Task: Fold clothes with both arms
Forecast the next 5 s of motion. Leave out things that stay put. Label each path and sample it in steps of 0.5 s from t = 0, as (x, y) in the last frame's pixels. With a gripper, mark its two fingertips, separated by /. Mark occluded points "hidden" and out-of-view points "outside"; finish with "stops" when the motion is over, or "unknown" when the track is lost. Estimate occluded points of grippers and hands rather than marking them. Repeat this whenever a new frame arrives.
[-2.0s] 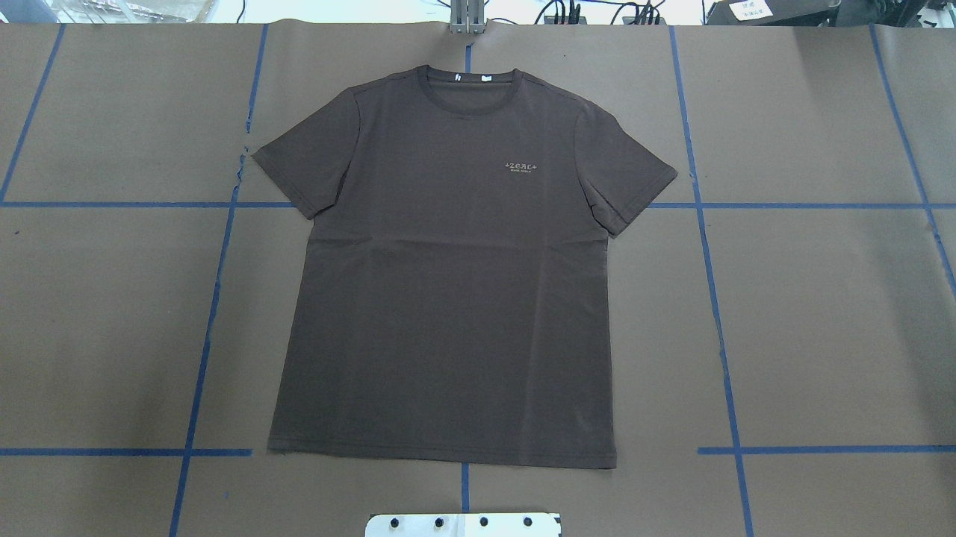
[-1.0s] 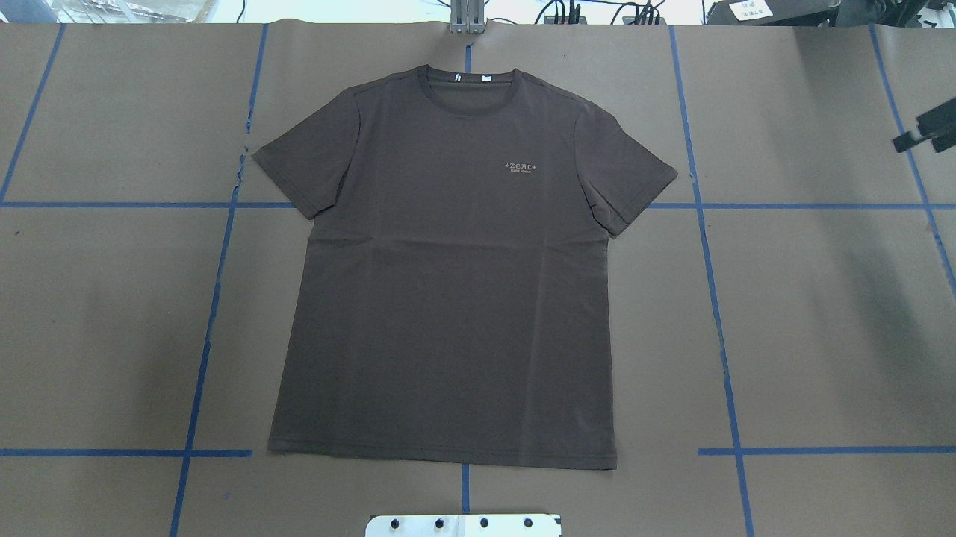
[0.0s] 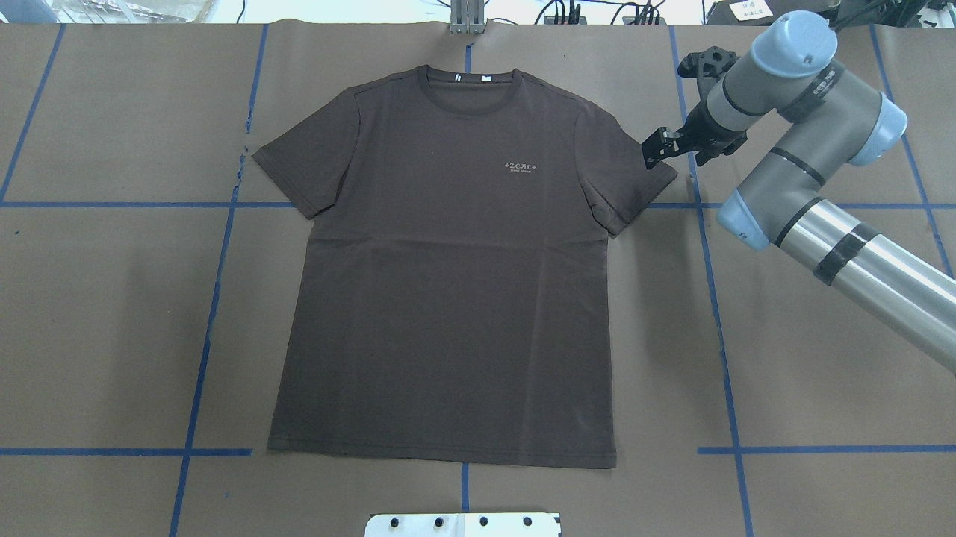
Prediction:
robot's left gripper: outside outside outside outside outside outside outside outside (73, 102)/(127, 102) (210, 134)/(260, 131) (239, 145)/(286, 143)
robot's right gripper: (650, 165)/(696, 162) (643, 178)/(687, 175) (649, 177)/(682, 174) (653, 172)/(660, 172) (628, 152)/(629, 152) (557, 129)/(558, 129) (509, 138)/(519, 135) (490, 143)/(535, 131) (503, 130)/(556, 120) (550, 134)/(604, 120) (558, 137)/(612, 123)

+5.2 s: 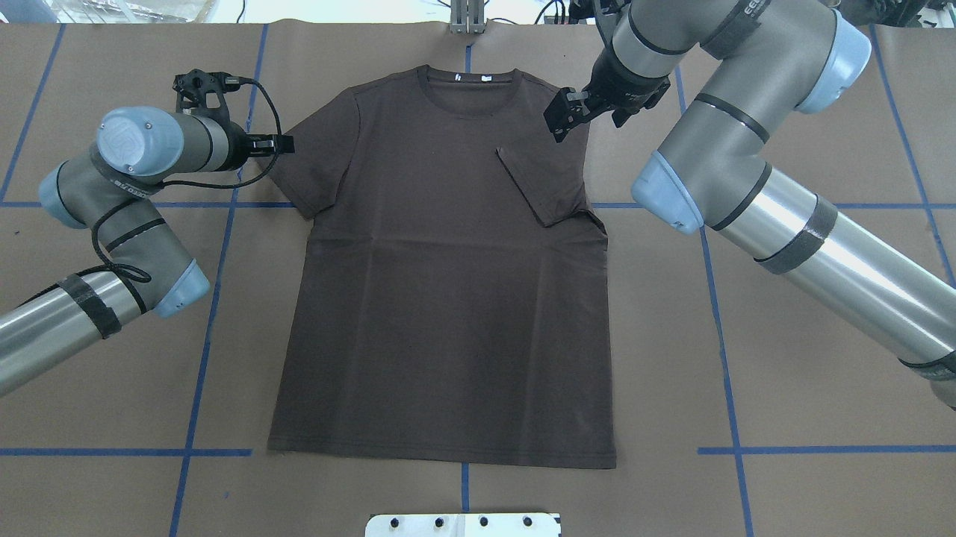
robot's left gripper: (241, 150)/(288, 148) (242, 155)/(287, 154) (242, 153)/(284, 152) (245, 153)/(283, 152) (265, 151)/(270, 151) (284, 136)/(285, 136) (346, 112)/(347, 112) (399, 129)/(401, 129) (402, 140)/(430, 135) (372, 155)/(425, 148) (287, 181)/(345, 181)
robot's right gripper: (558, 137)/(613, 123) (558, 137)/(613, 123) (558, 137)/(613, 123) (558, 137)/(613, 123) (559, 136)/(613, 123) (559, 136)/(614, 123) (561, 135)/(615, 122) (563, 137)/(617, 123) (565, 140)/(619, 127) (555, 177)/(609, 166) (577, 281)/(635, 281)

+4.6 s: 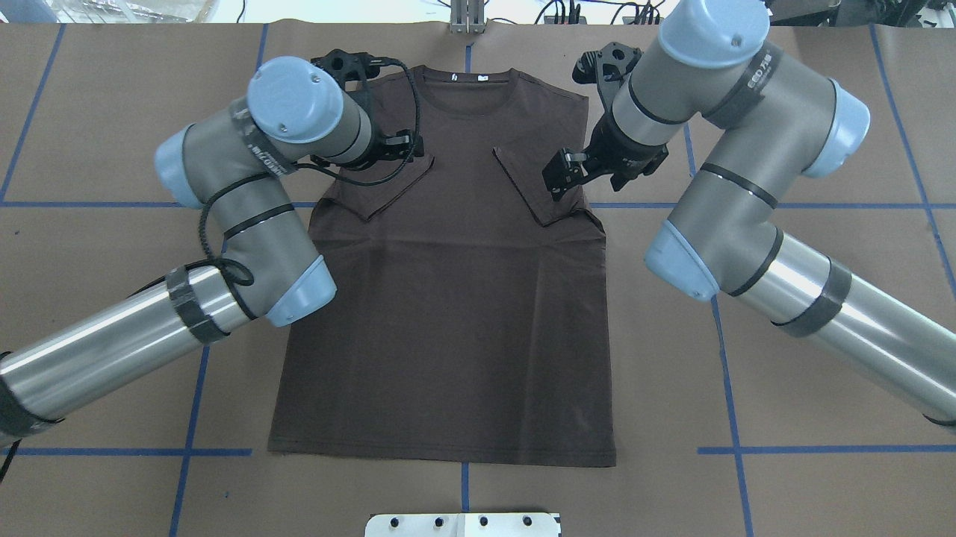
robot's left gripper: (352, 162)/(406, 157) (272, 187)/(331, 187) (259, 198)/(318, 198) (259, 199)/(318, 198) (259, 197)/(318, 197) (259, 197)/(318, 196) (258, 197)/(318, 196) (243, 210)/(302, 206) (241, 328)/(297, 308) (262, 428)/(317, 401) (259, 455)/(312, 427)
robot's right gripper: (557, 199)/(612, 190) (581, 307)/(639, 311) (573, 402)/(630, 415) (581, 445)/(639, 459) (583, 454)/(637, 467) (587, 455)/(629, 465) (608, 457)/(611, 458) (609, 448)/(610, 449) (612, 439)/(613, 439) stops

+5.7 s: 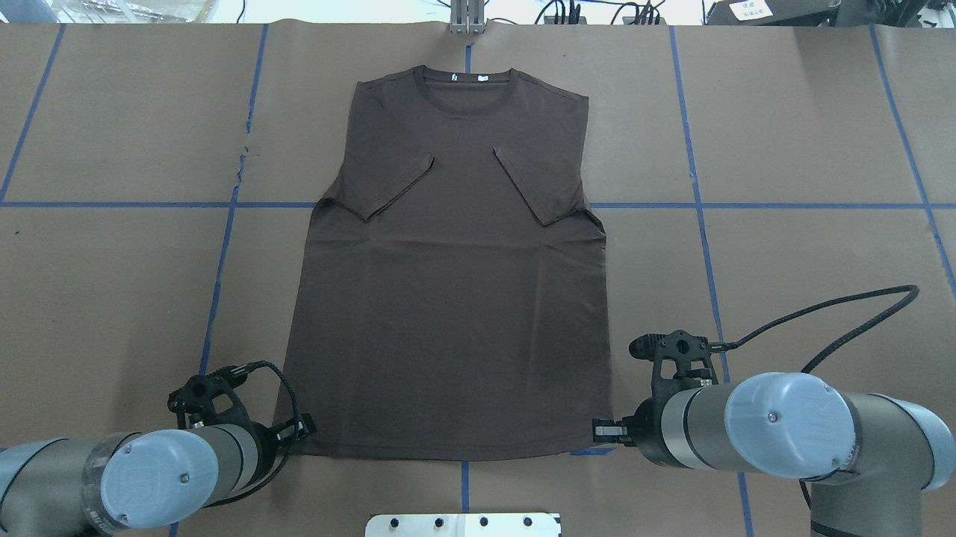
dark brown T-shirt: (453, 277) (453, 277) (453, 278) (456, 281) (454, 343) (454, 353) (453, 304) (451, 267) (449, 257) (447, 248) (445, 240)
robot's left gripper: (258, 454)/(304, 430) (265, 450)/(298, 433) (280, 442)/(281, 441) (277, 450)/(278, 449) outside outside (277, 389)/(278, 388) (284, 275)/(285, 275) (276, 211)/(277, 211) (267, 182)/(268, 182) (273, 172)/(274, 172)
robot's right gripper: (610, 433)/(611, 433) (610, 432)/(611, 432) (610, 432)/(612, 432) (620, 441)/(621, 441) (653, 500)/(654, 500) (665, 463)/(666, 463) (636, 327)/(637, 327) (608, 209)/(610, 209) (588, 165)/(590, 165) (595, 138)/(596, 138) (580, 125)/(582, 125)

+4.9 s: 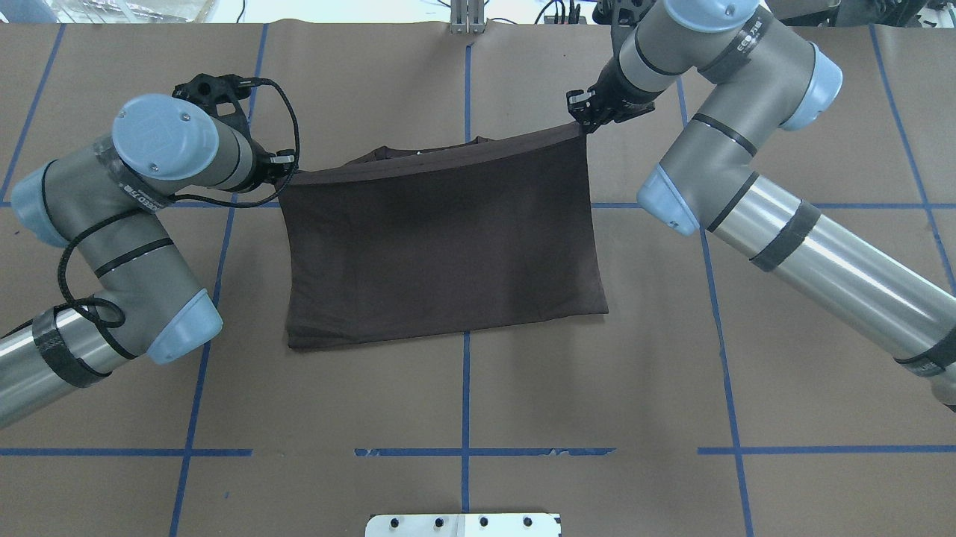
dark brown T-shirt: (445, 240) (444, 240) (444, 245) (444, 245) (444, 245) (444, 245) (447, 249) (498, 299) (535, 346) (549, 371) (548, 371)
robot's left gripper: (271, 175)/(272, 175) (280, 165)/(281, 164) (261, 164)/(298, 156) (255, 161)/(311, 147) (249, 163)/(306, 148) (248, 162)/(306, 148) (247, 163)/(305, 148) (247, 161)/(306, 146) (255, 166)/(313, 149) (318, 289)/(371, 261) (351, 390)/(395, 359)
robot's right gripper: (583, 127)/(585, 127) (578, 123)/(579, 123) (558, 122)/(591, 121) (558, 209)/(610, 212) (575, 285)/(623, 287) (583, 300)/(607, 300) (598, 306)/(598, 306) (639, 392)/(640, 392) (683, 526)/(686, 526) (630, 469)/(679, 458) (608, 378)/(665, 373)

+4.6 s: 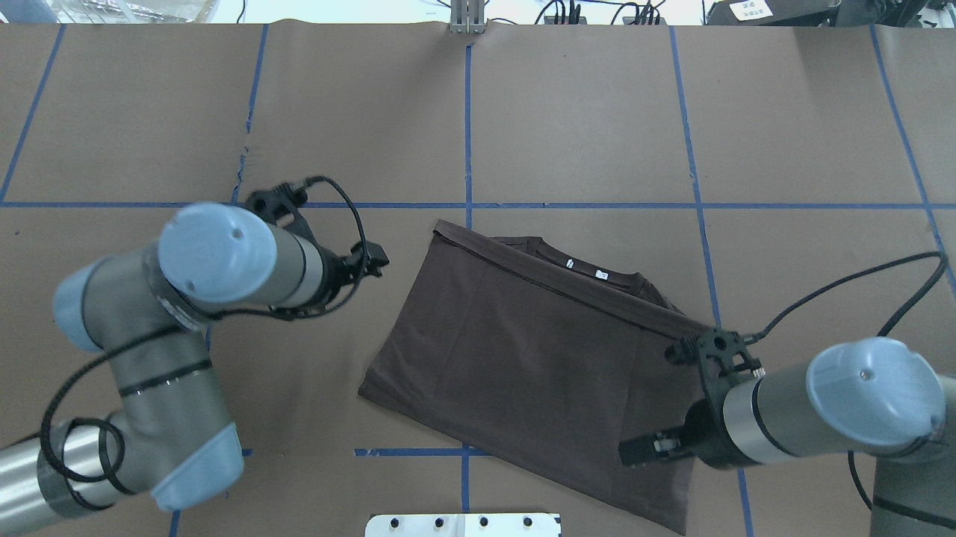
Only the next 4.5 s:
dark brown T-shirt: (548, 371) (548, 371) (534, 363) (512, 349) (491, 331) (473, 290) (466, 268) stops
robot's left gripper: (334, 330)/(384, 299) (353, 393)/(394, 364) (363, 386)/(381, 373) (361, 363)/(363, 362) (324, 253)/(326, 252) (363, 166)/(365, 165) (393, 127)/(395, 126) (369, 110)/(399, 104) (315, 131)/(370, 121) (301, 177)/(364, 168)
robot's right gripper: (619, 434)/(674, 425) (608, 372)/(665, 368) (608, 366)/(665, 362) (610, 363)/(667, 359) (611, 360)/(669, 357) (610, 360)/(667, 357) (601, 355)/(658, 352) (593, 339)/(651, 338) (532, 339)/(592, 330) (518, 376)/(575, 363)

